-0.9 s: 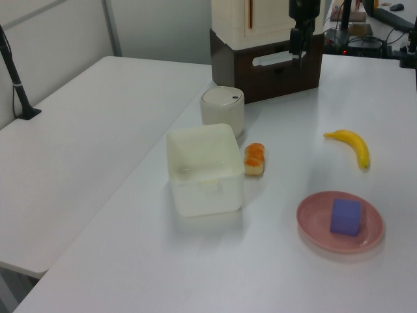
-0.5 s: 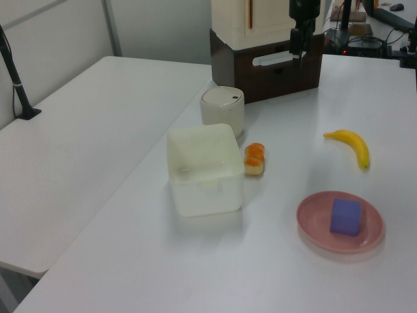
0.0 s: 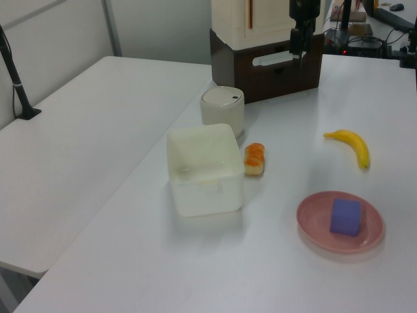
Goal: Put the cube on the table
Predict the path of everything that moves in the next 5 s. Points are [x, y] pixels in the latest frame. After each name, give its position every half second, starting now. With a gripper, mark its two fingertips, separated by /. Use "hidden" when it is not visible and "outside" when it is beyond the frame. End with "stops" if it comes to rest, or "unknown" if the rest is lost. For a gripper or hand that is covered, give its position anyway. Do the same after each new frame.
purple cube: [345, 217] [345, 217] [345, 217] [345, 217] [345, 217] [345, 217] [347, 217] [328, 173] [305, 138] [291, 135] [284, 130]
gripper: [307, 52]/[297, 66] [304, 58]/[296, 73] [301, 92]/[299, 109] [319, 136]/[320, 154] [338, 170]/[339, 193] [348, 196]/[348, 222] [350, 213]/[350, 228] [335, 171]/[334, 185] [309, 120]/[308, 130] [301, 111]/[297, 126] [293, 67]/[287, 82]

